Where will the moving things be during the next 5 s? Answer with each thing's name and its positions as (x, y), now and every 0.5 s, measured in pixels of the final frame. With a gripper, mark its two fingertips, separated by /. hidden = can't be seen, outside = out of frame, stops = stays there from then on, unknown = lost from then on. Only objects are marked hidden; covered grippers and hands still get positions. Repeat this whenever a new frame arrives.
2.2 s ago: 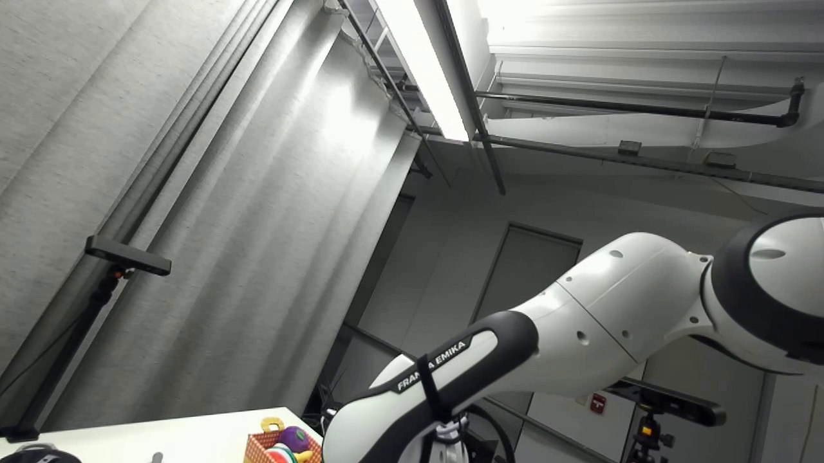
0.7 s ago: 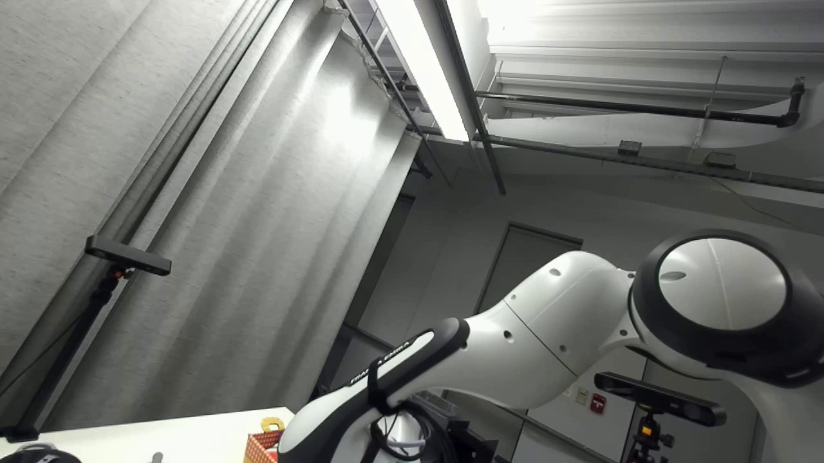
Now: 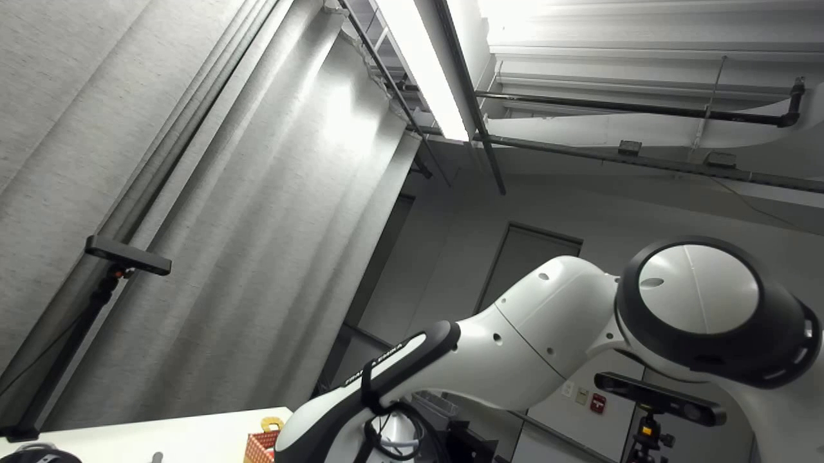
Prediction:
gripper: outside outside outside outside (298, 461)/outside (327, 447)/(322, 452) (332, 459)/outside outside outside outside outside

